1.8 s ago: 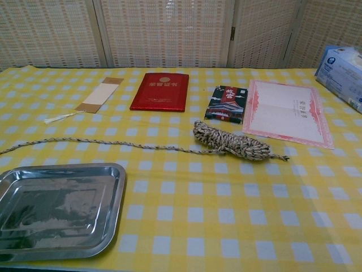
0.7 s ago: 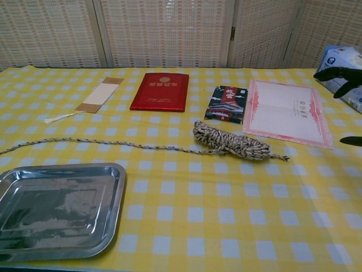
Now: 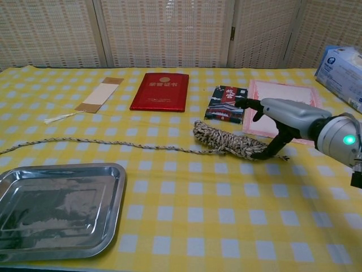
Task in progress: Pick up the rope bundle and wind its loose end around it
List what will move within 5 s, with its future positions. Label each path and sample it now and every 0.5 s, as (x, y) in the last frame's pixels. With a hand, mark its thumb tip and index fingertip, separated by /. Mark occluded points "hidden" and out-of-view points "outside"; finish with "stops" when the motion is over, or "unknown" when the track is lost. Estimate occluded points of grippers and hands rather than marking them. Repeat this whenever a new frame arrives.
beige speckled rope bundle: (230, 142) (227, 139) (227, 139) (227, 140) (225, 131) (224, 119) (224, 113) (225, 113) (226, 115) (226, 117) (226, 119)
left robot hand: outside outside outside outside outside (16, 113)/(31, 93) (27, 125)/(37, 109) (37, 139)/(44, 127) (37, 146)/(41, 136) (37, 147)/(38, 141) (37, 147)/(38, 143)
right robot hand: (252, 156)/(235, 105) (243, 148)/(228, 105) (236, 148)/(225, 123) (230, 147)/(224, 131) (227, 137)/(222, 123) (225, 124)/(220, 109) (225, 118)/(220, 102) (226, 118)/(221, 103) (227, 120)/(222, 105) (227, 121)/(222, 107) (227, 124)/(222, 109)

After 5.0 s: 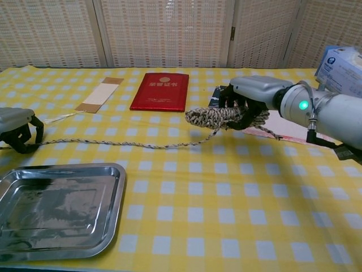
beige speckled rope bundle: (226, 119) (216, 105) (176, 97) (140, 90) (139, 64) (157, 31) (169, 15) (174, 15) (158, 32) (134, 54) (122, 69)
left robot hand: (37, 147)/(38, 143) (41, 126)/(42, 122) (59, 66)/(60, 62) outside outside (68, 45)/(71, 41) (49, 77)/(51, 73) (43, 89)/(45, 85) (51, 57)/(52, 53) (82, 18)/(84, 14) outside
right robot hand: (227, 124)/(222, 109) (217, 111)/(213, 96) (180, 106)/(175, 87) (144, 99)/(142, 79) (139, 73)/(143, 55) (147, 32)/(155, 14) (160, 8)/(167, 1) (165, 7)/(170, 0) (156, 40)/(162, 20) (135, 65)/(141, 41) (121, 79)/(127, 58)

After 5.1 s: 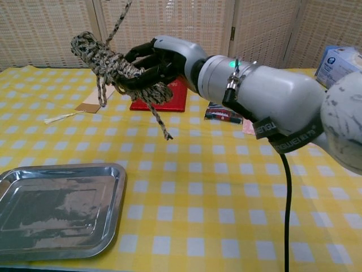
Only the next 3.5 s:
beige speckled rope bundle: (120, 71) (124, 56) (135, 32) (143, 14) (154, 13) (171, 17) (195, 18) (209, 18)
left robot hand: outside outside (106, 30)/(107, 26) (82, 48)/(84, 44) (64, 59)/(69, 45) (54, 75)/(74, 26) outside outside
right robot hand: (118, 81)/(125, 61) (119, 65)/(131, 49) (128, 35)/(139, 20) (130, 5)/(141, 0) (139, 4)/(149, 0) (156, 10)/(163, 0) (181, 13)/(188, 0) (196, 15)/(203, 0)

